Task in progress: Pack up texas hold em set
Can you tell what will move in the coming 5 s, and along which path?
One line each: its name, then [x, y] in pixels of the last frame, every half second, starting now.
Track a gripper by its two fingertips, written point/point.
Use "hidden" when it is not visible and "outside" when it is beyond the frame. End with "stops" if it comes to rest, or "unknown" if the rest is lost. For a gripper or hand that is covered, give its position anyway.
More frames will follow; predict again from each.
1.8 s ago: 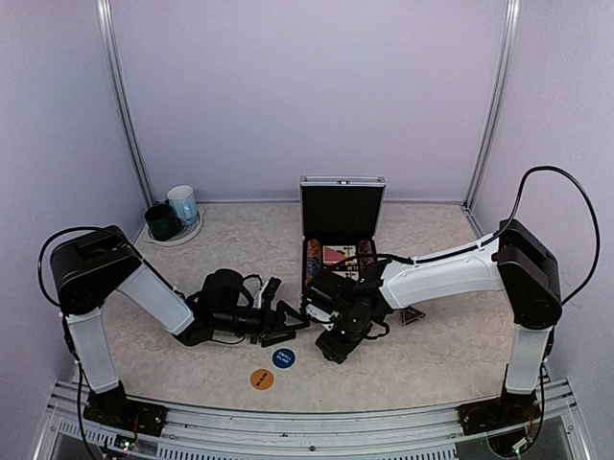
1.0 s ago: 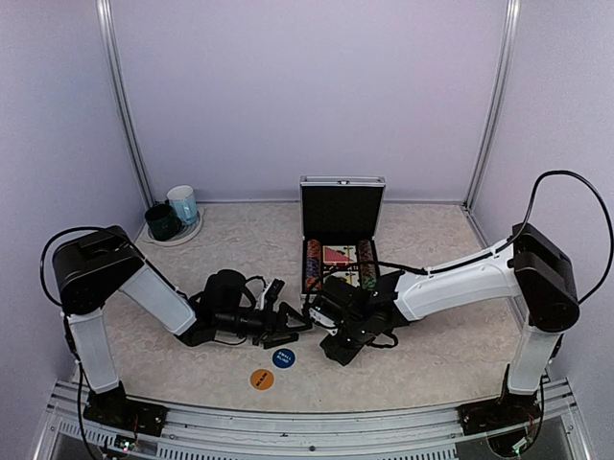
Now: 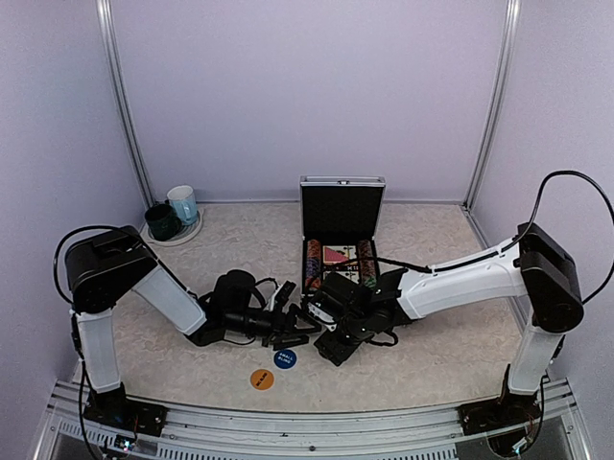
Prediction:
robot's right gripper: [321, 356]/[340, 336] [323, 357]/[339, 341] [326, 356]/[337, 345] [329, 349]/[340, 338] [328, 365]/[346, 346] [324, 362]/[338, 349] [322, 364]/[337, 348] [324, 364]/[337, 351] [327, 363]/[338, 352] [323, 355]/[335, 343] [327, 369]/[345, 350]

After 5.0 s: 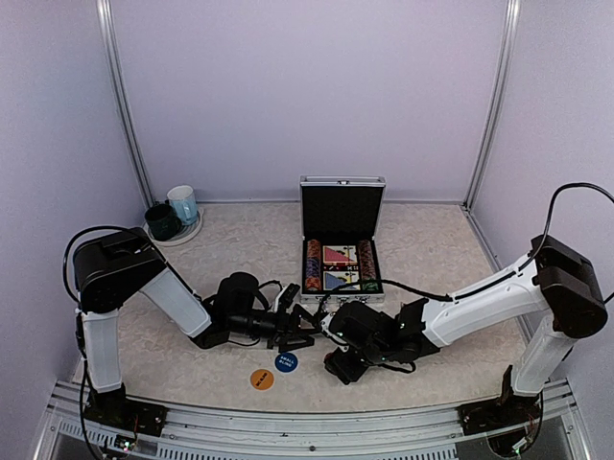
robot's left gripper: [313, 342]/[325, 329] [312, 342]/[324, 329] [312, 341]/[324, 328] [312, 341]/[324, 328] [302, 318]/[315, 306] [279, 301]/[294, 290] [263, 298]/[280, 289] [253, 294]/[271, 285] [252, 296]/[270, 287] stops
robot's right gripper: [327, 369]/[345, 350] [326, 365]/[338, 354] [327, 363]/[337, 354] [319, 364]/[333, 350] [314, 367]/[337, 346] [320, 380]/[341, 360] [319, 372]/[336, 355] [321, 372]/[334, 356] [323, 376]/[334, 361] [324, 375]/[333, 363] [326, 364]/[335, 352]

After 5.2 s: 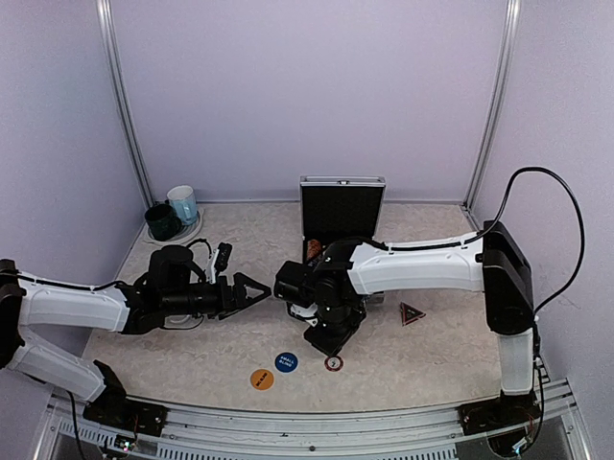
robot's right gripper: [327, 354]/[337, 343] [330, 363]/[342, 353] [323, 365]/[335, 355] [326, 369]/[339, 358] [325, 370]/[340, 358] [325, 370]/[340, 358] [325, 370]/[340, 357] [327, 369]/[342, 356] [325, 373]/[340, 357] [323, 374]/[336, 361] [326, 356]/[340, 345]

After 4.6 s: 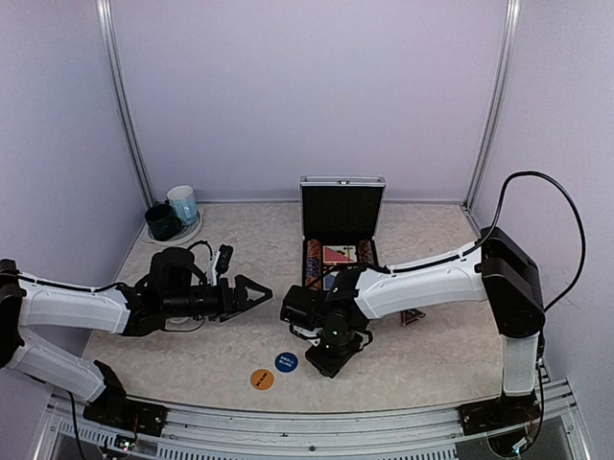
robot's left gripper: [252, 303]/[271, 294] [254, 304]/[272, 295] [256, 304]/[275, 295] [287, 293]/[302, 282] [299, 297]/[311, 286] [309, 302]/[320, 292] [311, 310]/[321, 303] [312, 314]/[323, 307] [313, 317]/[322, 311] [318, 316]/[322, 314] [321, 317]/[322, 316]
robot's right gripper: [323, 373]/[336, 361] [325, 350]/[340, 339] [329, 306]/[344, 298] [322, 301]/[336, 292] [315, 311]/[328, 300] [313, 317]/[326, 305] [314, 319]/[327, 307] [315, 325]/[328, 312] [314, 326]/[326, 313] [313, 327]/[326, 314] [314, 331]/[336, 309]

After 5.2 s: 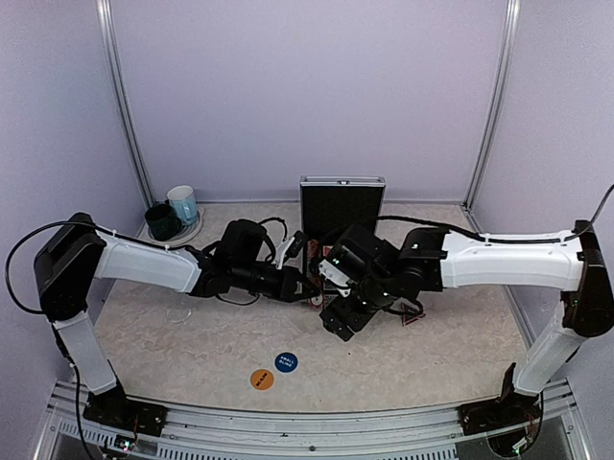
robot's left gripper: [317, 292]/[317, 292] [317, 262]/[317, 263] [317, 279]/[317, 279] [315, 283]/[315, 284] [317, 281]/[317, 281] [317, 290]/[317, 290] [318, 289]/[318, 290] [318, 289]/[318, 290] [319, 284]/[319, 285] stops
robot's right gripper: [326, 326]/[354, 299] [352, 313]/[385, 288] [352, 313]/[384, 289] [352, 313]/[385, 289] [354, 316]/[386, 292] [354, 317]/[387, 294] stops

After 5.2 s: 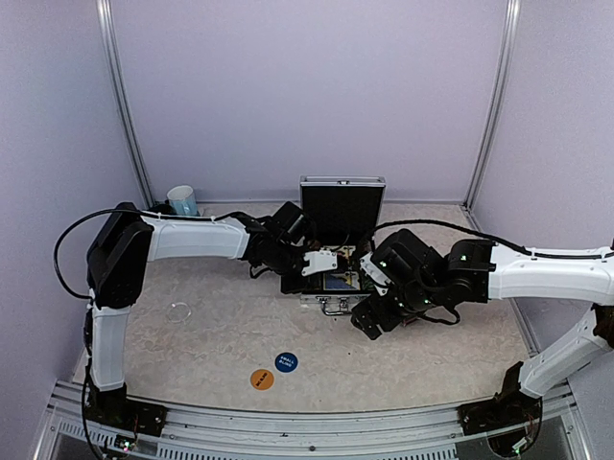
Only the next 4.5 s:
robot's left gripper: [316, 285]/[316, 286] [315, 272]/[316, 288] [305, 244]/[312, 260] [247, 236]/[283, 254] [185, 235]/[226, 234] [182, 242]/[222, 241] [181, 245]/[222, 244] [181, 247]/[221, 246] [181, 250]/[221, 250] [181, 252]/[221, 252]
robot's right gripper: [353, 321]/[385, 297] [353, 322]/[385, 298] [353, 317]/[385, 294] [324, 328]/[353, 302] [275, 362]/[293, 336] [272, 378]/[289, 356] [274, 381]/[291, 359] [274, 381]/[292, 358] [279, 375]/[296, 352] [287, 362]/[290, 358]

